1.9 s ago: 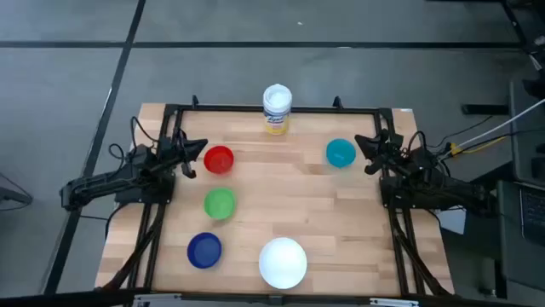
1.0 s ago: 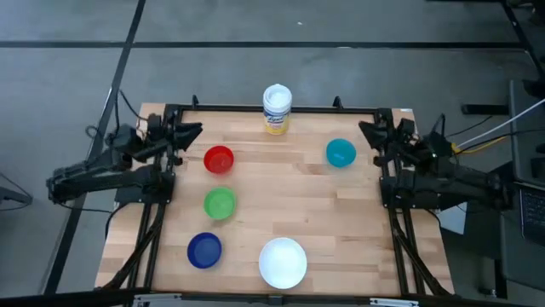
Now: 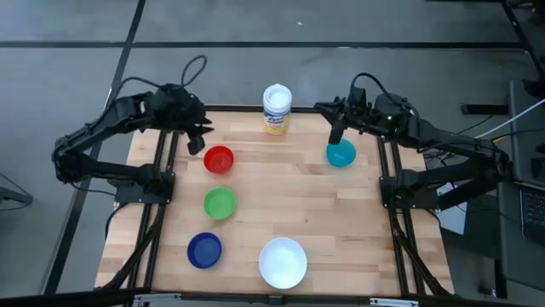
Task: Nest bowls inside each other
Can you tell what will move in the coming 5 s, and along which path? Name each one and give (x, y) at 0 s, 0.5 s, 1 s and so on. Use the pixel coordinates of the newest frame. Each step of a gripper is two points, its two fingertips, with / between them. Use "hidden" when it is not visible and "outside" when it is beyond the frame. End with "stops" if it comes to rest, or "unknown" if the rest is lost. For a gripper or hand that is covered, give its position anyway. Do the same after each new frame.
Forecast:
red bowl: (219, 159) (219, 159) (219, 159) (219, 159) (219, 159) (219, 159) (226, 156) (235, 151) (259, 181) (283, 211) (289, 233)
robot's left gripper: (212, 125)/(214, 131) (225, 152)/(229, 159) (232, 161)/(236, 168) (229, 162)/(233, 170) (221, 165)/(226, 171) (226, 166)/(231, 171) (224, 169)/(229, 174) (243, 161)/(243, 161) (258, 187)/(258, 187) (279, 221)/(279, 221) (281, 259)/(281, 259)
robot's right gripper: (314, 107)/(315, 105) (311, 118)/(311, 115) (311, 123)/(311, 117) (313, 123)/(312, 115) (316, 114)/(314, 107) (316, 108)/(315, 100) (312, 107)/(312, 100) (314, 97)/(314, 92) (315, 92)/(318, 86) (327, 74)/(332, 70) (333, 71)/(338, 66)

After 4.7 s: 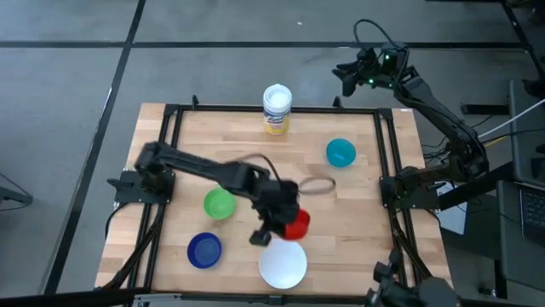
red bowl: (293, 223) (286, 240) (280, 253) stops
large white bowl: (283, 263) (281, 258) (280, 255) stops
robot's left gripper: (284, 238)/(284, 238) (274, 266)/(274, 266) (276, 264)/(276, 264) (274, 264)/(273, 267) (281, 247)/(278, 260) (252, 194)/(256, 205) (226, 214)/(232, 224) (223, 216)/(229, 226) (225, 213)/(232, 222) (224, 219)/(228, 225) (248, 202)/(248, 203)
robot's right gripper: (333, 71)/(337, 66) (331, 72)/(336, 67) (322, 80)/(326, 75) stops

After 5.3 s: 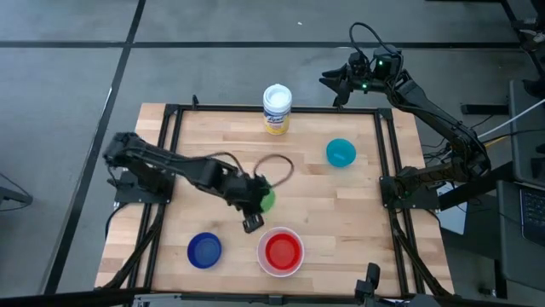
green bowl: (258, 197) (279, 237) (281, 244) (281, 246) (282, 243) (282, 240) (281, 226) (279, 218) (279, 212) (276, 210) (274, 209)
large white bowl: (280, 252) (280, 252) (280, 252) (280, 252) (282, 246) (282, 244) (280, 232) (279, 222) (278, 215) stops
robot's left gripper: (263, 211)/(263, 211) (278, 251)/(278, 251) (279, 257)/(279, 257) (281, 260)/(281, 260) (281, 254)/(281, 256) (280, 246)/(279, 253) (278, 239)/(278, 240) (278, 233)/(277, 240) (274, 224)/(274, 225) (281, 221)/(281, 227) (285, 173)/(288, 181)

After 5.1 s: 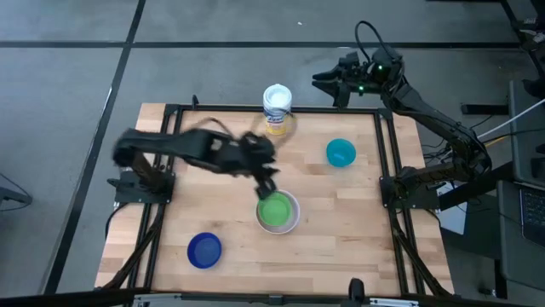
dark blue bowl: (204, 250) (204, 250) (204, 250) (204, 250) (204, 250) (204, 250) (215, 238) (246, 191) (266, 195) (273, 205) (274, 207)
robot's left gripper: (275, 163)/(279, 171) (230, 206)/(234, 214) (217, 228)/(222, 237) (199, 231)/(204, 241) (197, 230)/(201, 239) (196, 232)/(200, 240) (210, 225)/(210, 225) (239, 166)/(239, 166) (266, 182)/(266, 182) (270, 193)/(270, 193) (271, 193)/(271, 193)
robot's right gripper: (312, 83)/(313, 77) (309, 90)/(309, 84) (309, 93)/(309, 87) (307, 97)/(308, 90) (308, 98)/(308, 92) (307, 97)/(308, 92) (307, 90)/(308, 86) stops

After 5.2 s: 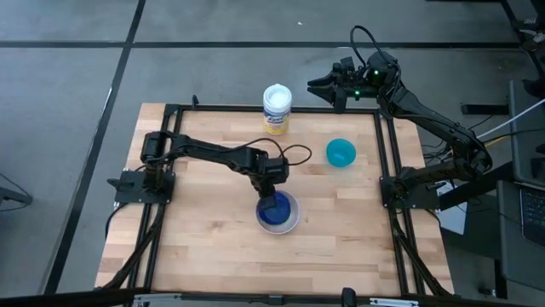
teal bowl: (341, 153) (341, 153) (341, 153) (341, 153) (341, 153) (341, 153) (341, 153) (340, 153) (337, 152) (324, 149) (295, 140)
robot's left gripper: (271, 195)/(271, 195) (272, 195)/(273, 200) (289, 163)/(291, 173) (264, 80)/(269, 89) (253, 88)/(258, 98) (255, 94)/(257, 105) (253, 90)/(254, 100) (252, 88)/(253, 98) (252, 88)/(253, 98) (252, 89)/(253, 99) (248, 85)/(249, 95)
robot's right gripper: (307, 89)/(308, 84) (307, 89)/(308, 83) (309, 81)/(309, 75) (314, 112)/(317, 106) (320, 153)/(324, 149) (327, 151)/(333, 147) (330, 160)/(336, 157) (323, 162)/(329, 159) (324, 160)/(326, 159) (319, 157)/(319, 157) (291, 144)/(291, 144)

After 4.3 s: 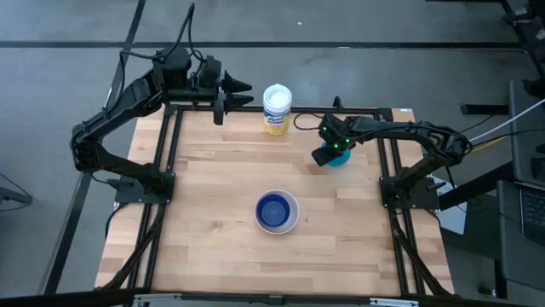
teal bowl: (336, 152) (307, 144) (278, 136) (275, 142) (277, 152) (276, 153) (273, 153) (269, 145) (266, 124) (261, 113) (270, 170)
robot's left gripper: (252, 89)/(253, 99) (250, 87)/(252, 97) (244, 86)/(245, 95) (245, 101)/(236, 107) (263, 123)/(252, 126) (265, 138)/(251, 142) (256, 146)/(249, 148) (252, 152)/(252, 152) (257, 142)/(257, 142) (263, 128)/(263, 128) (267, 183)/(267, 183)
robot's right gripper: (324, 158)/(324, 158) (304, 150)/(304, 150) (281, 133)/(281, 133) (297, 154)/(297, 154) (299, 153)/(299, 153) (297, 153)/(297, 153) (294, 148)/(294, 148) (296, 128)/(291, 126) (299, 95)/(290, 90) (304, 79)/(305, 76) (314, 94)/(318, 90)

